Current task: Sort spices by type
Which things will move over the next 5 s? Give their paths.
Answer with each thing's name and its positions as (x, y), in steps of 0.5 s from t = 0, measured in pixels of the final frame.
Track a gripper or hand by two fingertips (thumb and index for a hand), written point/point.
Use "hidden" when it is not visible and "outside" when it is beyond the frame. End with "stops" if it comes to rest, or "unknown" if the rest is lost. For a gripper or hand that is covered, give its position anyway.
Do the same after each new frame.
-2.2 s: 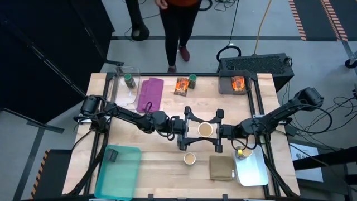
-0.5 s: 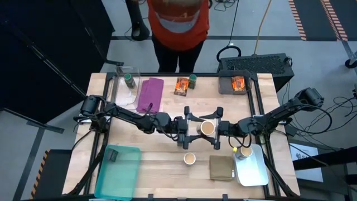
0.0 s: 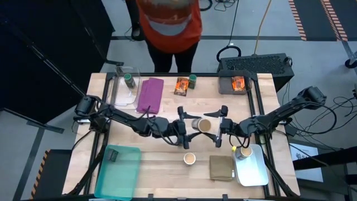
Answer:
paper cup: (201, 125) (193, 124) (193, 125) (193, 125) (194, 125) (200, 125) hidden hidden hidden (249, 167) (248, 168)
hand on the left: outside outside outside outside (135, 15)/(137, 26) (137, 37)/(137, 42) (138, 40)/(137, 45) (140, 43)/(139, 48) (141, 46)/(140, 51) stops
hand on the right: outside outside outside outside (202, 14)/(205, 29) (200, 26)/(204, 34) (199, 22)/(201, 28) (199, 22)/(199, 28) (199, 26)/(199, 32) (199, 29)/(198, 35) (198, 36)/(197, 42)
robot's left gripper: (201, 118)/(203, 131) (192, 117)/(195, 129) (192, 117)/(195, 129) (193, 118)/(196, 131) (193, 119)/(196, 131) (191, 118)/(195, 133) (178, 114)/(183, 128) (161, 115)/(168, 129) (155, 112)/(163, 126) (155, 109)/(163, 122) (155, 109)/(164, 121)
robot's right gripper: (201, 131)/(204, 115) (206, 130)/(210, 114) (198, 134)/(202, 116) (193, 130)/(198, 114) (192, 130)/(195, 119) (199, 130)/(201, 120) (232, 151)/(234, 142) (249, 169)/(255, 161) (249, 170)/(255, 164) (246, 170)/(251, 163) (245, 171)/(250, 163)

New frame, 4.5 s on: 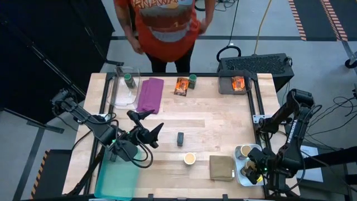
hand on the right: (199, 29)/(198, 35) (198, 36)/(197, 42) stops
robot's left gripper: (155, 109)/(163, 122) (155, 109)/(164, 121) (155, 108)/(164, 121) (155, 108)/(164, 121) (155, 108)/(164, 121) (161, 112)/(168, 126) (163, 116)/(168, 131) (163, 115)/(169, 130) (170, 110)/(175, 125) (177, 91)/(184, 103) (175, 86)/(183, 94)
robot's right gripper: (246, 170)/(251, 163) (245, 171)/(250, 163) (244, 172)/(250, 163) (246, 172)/(252, 164) (249, 169)/(256, 160) (229, 147)/(236, 136) (212, 132)/(217, 120) (209, 120)/(211, 113) (208, 112)/(209, 109) (214, 102)/(214, 102) (219, 98)/(219, 98)

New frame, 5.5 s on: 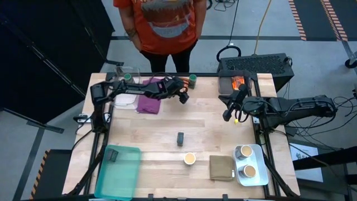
orange spice packet: (181, 87) (181, 87) (181, 87) (181, 88) (179, 91) (177, 95) hidden hidden (175, 102) (172, 104) (169, 108)
robot's left gripper: (178, 85)/(186, 92) (173, 84)/(181, 90) (171, 84)/(180, 90) (171, 86)/(180, 92) (171, 93)/(180, 99) (166, 97)/(174, 104) (168, 98)/(175, 106) (171, 89)/(179, 97) (172, 95)/(176, 99) (171, 102)/(171, 103) (169, 111)/(169, 111)

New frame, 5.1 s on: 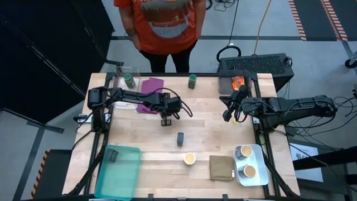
orange spice packet: (168, 108) (168, 109) (168, 109) (168, 109) (170, 109) (172, 110) (176, 111) (177, 118) (178, 122) stops
robot's left gripper: (169, 111)/(169, 112) (169, 106)/(170, 113) (168, 106)/(170, 115) (168, 105)/(170, 114) (169, 111)/(169, 112) (169, 112)/(169, 113) (173, 110)/(173, 110) (176, 122)/(176, 123) (175, 125)/(175, 126) (179, 125)/(178, 125) (180, 123)/(178, 126)
robot's right gripper: (220, 98)/(220, 98) (220, 98)/(220, 98) (219, 99)/(219, 99) (219, 99)/(219, 99) (219, 99)/(219, 99) (220, 99)/(220, 99) (220, 99)/(220, 99) (210, 110)/(210, 110) (189, 120)/(191, 115) (184, 125)/(185, 119) (184, 121)/(185, 120)

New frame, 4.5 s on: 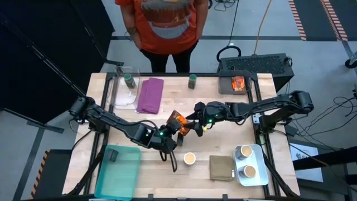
orange spice packet: (179, 122) (180, 122) (184, 116) (202, 99) (205, 95) (216, 82) (226, 77) (229, 81) (228, 83) stops
robot's left gripper: (179, 125)/(178, 125) (180, 123)/(178, 126) (173, 115)/(171, 121) (157, 111)/(158, 118) (152, 118)/(153, 124) (165, 120)/(165, 124) (157, 99)/(159, 103) stops
robot's right gripper: (184, 125)/(185, 119) (184, 121)/(185, 120) (188, 116)/(188, 116) (208, 102)/(208, 102) (210, 100)/(210, 100) (217, 87)/(217, 87) (238, 77)/(238, 77) (230, 78)/(230, 78) (227, 79)/(227, 79) stops

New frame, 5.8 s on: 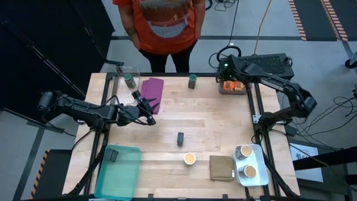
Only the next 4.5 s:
robot's left gripper: (157, 98)/(159, 102) (159, 101)/(161, 105) (165, 118)/(165, 123) (174, 128)/(175, 132) (169, 135)/(172, 137) (178, 140)/(178, 140) (175, 134)/(176, 135) (176, 126)/(185, 130) (175, 130)/(184, 134) (175, 132)/(184, 136)
robot's right gripper: (225, 75)/(228, 75) (214, 93)/(214, 93) (211, 113)/(211, 113) (215, 98)/(215, 98) (219, 106)/(219, 106) (221, 107)/(221, 107) (225, 107)/(225, 107) stops

